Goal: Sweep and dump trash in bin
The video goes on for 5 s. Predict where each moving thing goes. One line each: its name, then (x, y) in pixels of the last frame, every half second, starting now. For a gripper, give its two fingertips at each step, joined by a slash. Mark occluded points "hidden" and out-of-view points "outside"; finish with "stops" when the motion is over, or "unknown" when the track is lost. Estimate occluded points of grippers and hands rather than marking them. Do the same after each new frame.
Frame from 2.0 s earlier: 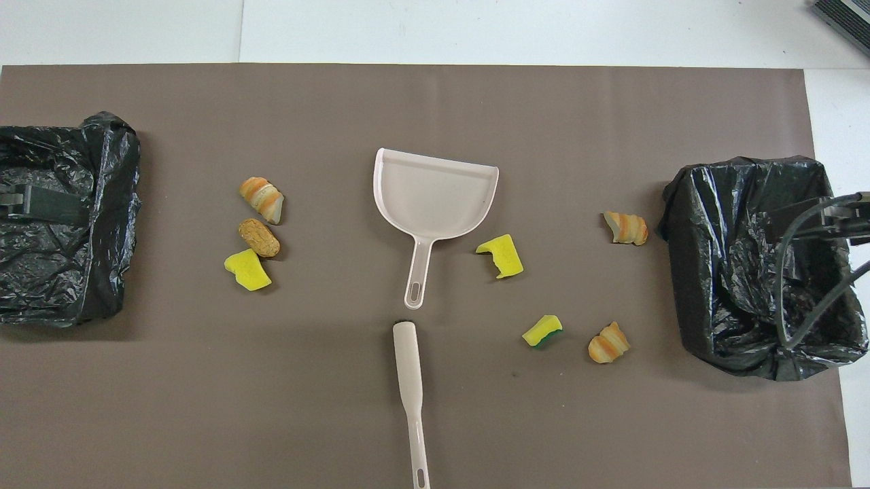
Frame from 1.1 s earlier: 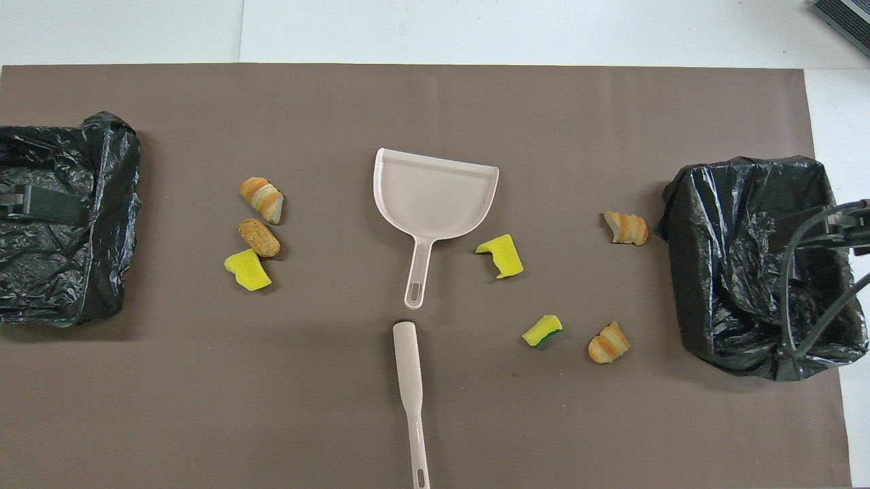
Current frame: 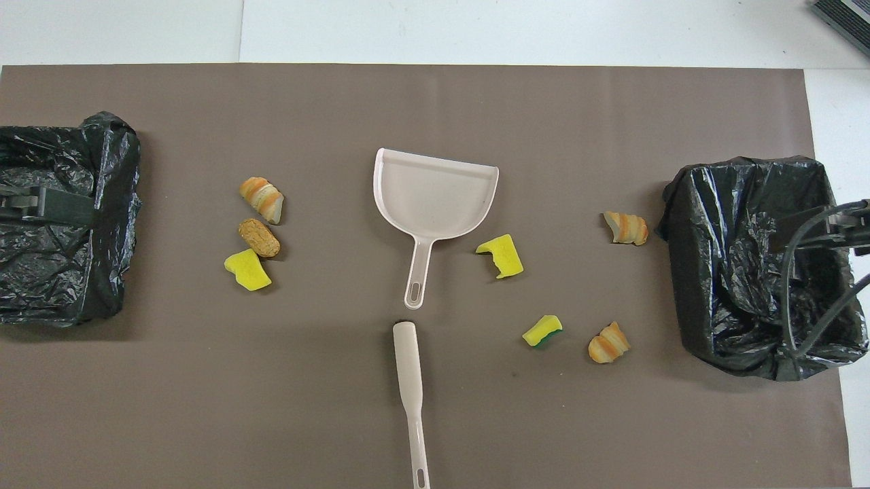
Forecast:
beige hand brush: (412, 402) (412, 402) (412, 402) (412, 402) (412, 402) (406, 399) (387, 389) (295, 332) (186, 277) (159, 259) (159, 255)
robot's left gripper: (91, 217)/(9, 217) (224, 296)/(151, 286) (347, 367)/(282, 361) (427, 412)/(372, 411) (446, 431)/(394, 432) (437, 443)/(409, 445) (402, 437)/(387, 436) (309, 379)/(292, 378) (182, 324)/(165, 323) (153, 304)/(136, 304) (156, 303)/(140, 302)
robot's right gripper: (855, 244)/(776, 242) (855, 244)/(776, 242) (855, 244)/(776, 242) (855, 244)/(776, 242) (855, 244)/(776, 242) (855, 244)/(776, 242) (855, 244)/(776, 242) (828, 250)/(750, 251) (682, 227)/(614, 223) (522, 231)/(464, 221) (455, 249)/(404, 236)

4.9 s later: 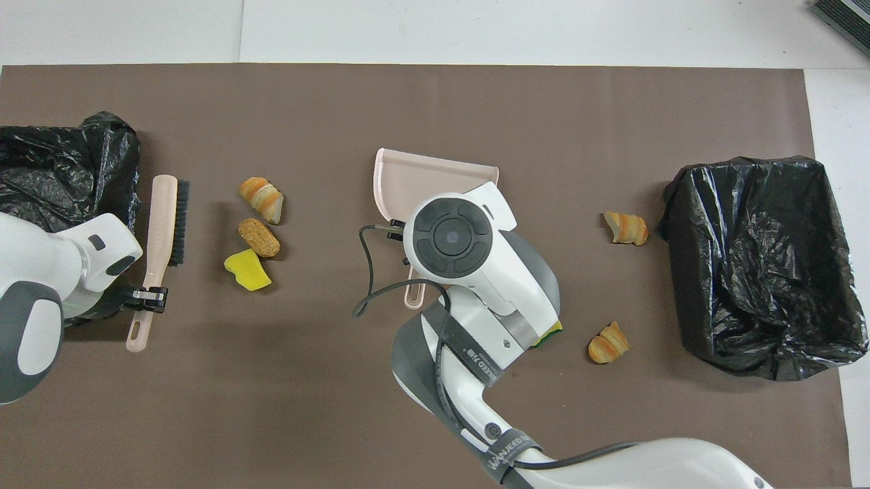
beige dustpan: (434, 208) (434, 208) (435, 207) (433, 189) (440, 192) (457, 214) (464, 238) (458, 252) (452, 256) stops
beige hand brush: (159, 255) (159, 255) (159, 255) (157, 254) (158, 252) (177, 253) (209, 260) (259, 267) (326, 283) (372, 298) (337, 282)
striped croissant piece: (262, 198) (262, 198) (262, 198) (262, 198) (262, 198) (262, 198) (262, 198) (286, 200) (345, 213) (383, 217) (384, 215)
brown nugget: (260, 238) (260, 238) (260, 238) (260, 238) (260, 238) (260, 238) (261, 237) (297, 235) (354, 247) (390, 258) (406, 253)
yellow-green sponge piece: (247, 269) (247, 269) (247, 269) (247, 269) (247, 269) (247, 269) (253, 270) (287, 280) (320, 285) (349, 297) (372, 289)
robot's left gripper: (156, 303)/(140, 302) (156, 303)/(140, 302) (157, 302)/(140, 302) (158, 303)/(141, 303) (166, 293)/(150, 295) (190, 297)/(174, 299) (207, 300)/(191, 301) (264, 308)/(249, 308) (333, 321)/(318, 321) (377, 341)/(363, 340) (386, 345)/(371, 344)
robot's right gripper: (462, 246)/(409, 234) (439, 268)/(393, 259) (428, 267)/(410, 264) (430, 257)/(413, 256) (486, 246)/(468, 253) (513, 248)/(502, 264) (535, 248)/(529, 265) (525, 254)/(522, 271) (512, 256)/(510, 273) stops

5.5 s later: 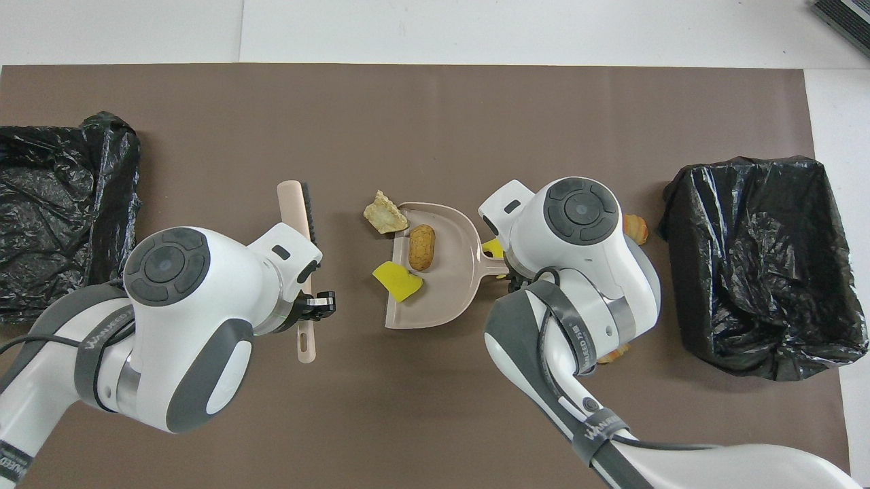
beige hand brush: (302, 265) (337, 294) (386, 316) (339, 277) (327, 239) (339, 231) (363, 268) (382, 300) (399, 306) (385, 287) (375, 273)
striped croissant piece: (385, 213) (385, 213) (385, 215) (385, 215) (382, 216) (382, 217) (403, 238) (433, 260) (442, 268) (442, 253) (443, 251)
brown nugget: (421, 247) (422, 248) (424, 250) (424, 251) (422, 253) (421, 254) (433, 263) (456, 279) (465, 295) (460, 284) (461, 283)
yellow-green sponge piece: (397, 280) (402, 282) (427, 293) (378, 268) (362, 252) (370, 259) (382, 281) (397, 306) (417, 312) (406, 291) (400, 275)
robot's left gripper: (314, 311)/(299, 314) (351, 335)/(336, 336) (390, 362)/(376, 360) (347, 326)/(333, 325) (327, 280)/(313, 279) (334, 269)/(321, 267) (351, 310)/(337, 305) (374, 347)/(361, 342) (389, 351)/(375, 346) (380, 338)/(365, 334) (366, 322)/(352, 319)

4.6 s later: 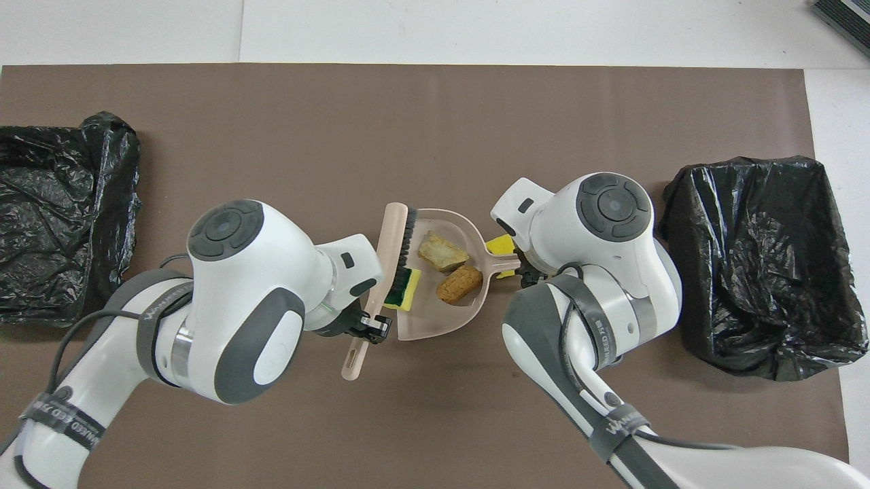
beige dustpan: (453, 270) (454, 269) (464, 274) (465, 280) (458, 285) (452, 288) (450, 289) (450, 289) (451, 288) (452, 285) (445, 279)
beige hand brush: (383, 284) (374, 272) (400, 294) (420, 318) (421, 342) (408, 366) (388, 383) (363, 391) (321, 372) (259, 324) (287, 348)
striped croissant piece: (442, 251) (443, 251) (453, 257) (458, 265) (453, 274) (444, 283) (435, 292) (432, 290) (431, 277) (432, 274) (425, 269)
brown nugget: (459, 283) (461, 283) (471, 288) (475, 292) (471, 298) (465, 309) (461, 317) (459, 320) (460, 318) (461, 314) (453, 308)
yellow-green sponge piece: (404, 288) (400, 273) (424, 293) (442, 311) (445, 325) (437, 334) (426, 341) (421, 342) (403, 332) (394, 323) (383, 314)
robot's left gripper: (374, 333)/(360, 330) (370, 323)/(356, 320) (400, 349)/(386, 346) (422, 356)/(409, 354) (421, 392)/(408, 389) (404, 413)/(391, 409) (382, 433)/(369, 429) (344, 442)/(330, 437) (314, 425)/(300, 421) (238, 370)/(223, 367) (280, 394)/(265, 392)
robot's right gripper: (518, 251)/(520, 268) (521, 249)/(523, 266) (536, 254)/(539, 270) (533, 256)/(536, 273) (513, 263)/(517, 280) (511, 265)/(515, 282) (511, 265)/(514, 282) (511, 265)/(514, 282) (511, 265)/(514, 282) (513, 262)/(516, 278) (510, 255)/(512, 272)

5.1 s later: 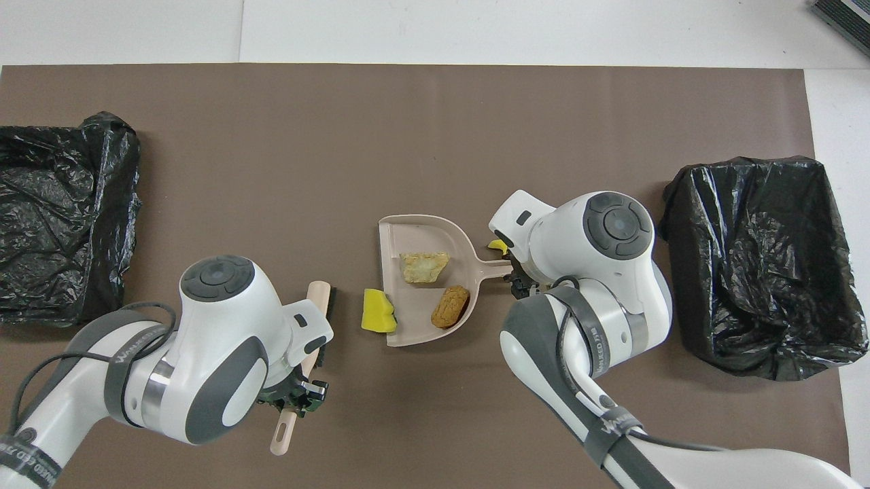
beige dustpan: (442, 277) (441, 280) (442, 281) (442, 279) (443, 275) (477, 246) (561, 205) (661, 190) (775, 211) (844, 234) (861, 247)
beige hand brush: (306, 363) (331, 372) (360, 377) (347, 357) (319, 334) (314, 331) (371, 342) (407, 365) (413, 369) (419, 379) (419, 379)
striped croissant piece: (423, 266) (423, 267) (423, 268) (424, 266) (427, 263) (457, 235) (538, 192) (632, 176) (744, 199) (797, 221) (766, 231)
brown nugget: (450, 306) (449, 309) (450, 310) (451, 307) (452, 303) (480, 280) (565, 242) (660, 229) (771, 250) (822, 271) (778, 277)
yellow-green sponge piece: (378, 311) (386, 317) (399, 320) (410, 315) (413, 312) (438, 284) (521, 244) (614, 230) (725, 252) (778, 271) (746, 278)
robot's left gripper: (299, 407)/(284, 404) (324, 421)/(308, 418) (355, 424)/(340, 421) (354, 420)/(339, 417) (318, 383)/(303, 382) (314, 381)/(298, 380) (374, 388)/(358, 388) (420, 411)/(404, 412) (424, 412)/(409, 413) (427, 419)/(413, 420) (442, 411)/(394, 415)
robot's right gripper: (507, 258)/(509, 275) (505, 260)/(507, 277) (506, 261)/(508, 277) (505, 261)/(507, 277) (509, 258)/(511, 274) (544, 233)/(545, 251) (639, 193)/(639, 212) (748, 176)/(748, 196) outside outside outside

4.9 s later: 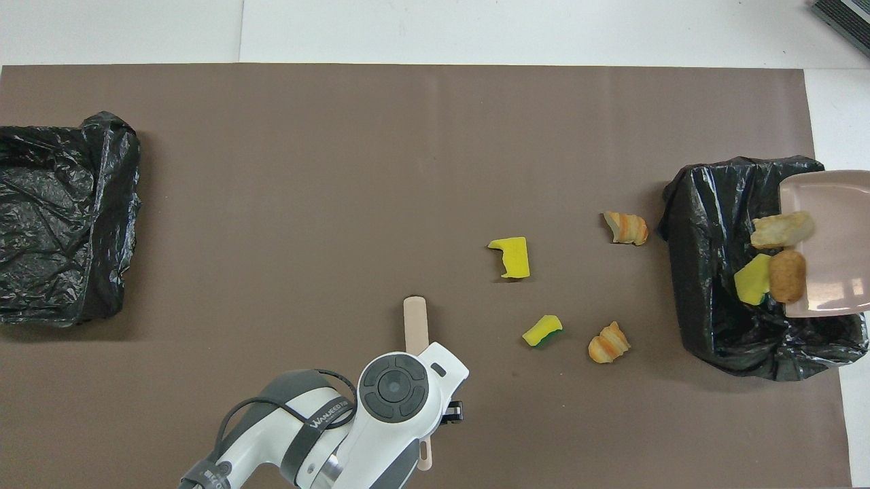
beige dustpan: (859, 243) (864, 256) (857, 240) (772, 187) (647, 131) (536, 140) (463, 154) (416, 168) stops
striped croissant piece: (782, 230) (728, 235) (726, 235) (726, 235) hidden (726, 235) stops
brown nugget: (787, 276) (755, 280) (757, 276) (757, 276) hidden (757, 276) stops
yellow-green sponge piece: (754, 278) (725, 277) (726, 277) (726, 277) hidden (726, 277) stops
robot's left gripper: (438, 415)/(400, 418) (417, 360)/(366, 370) (331, 305)/(279, 319) (218, 296)/(162, 305) (141, 275)/(76, 278) (92, 261)/(15, 264) (82, 262)/(3, 266) (84, 262)/(5, 265) (88, 260)/(10, 263) (90, 263)/(12, 265) (96, 259)/(18, 260)
robot's right gripper: outside outside outside outside/(869, 221) (710, 165)/(694, 180) (575, 188)/(558, 197) (483, 210)/(466, 214) (424, 219)/(407, 220) (432, 211)/(391, 212) (455, 259)/(397, 259) (458, 340)/(400, 341)

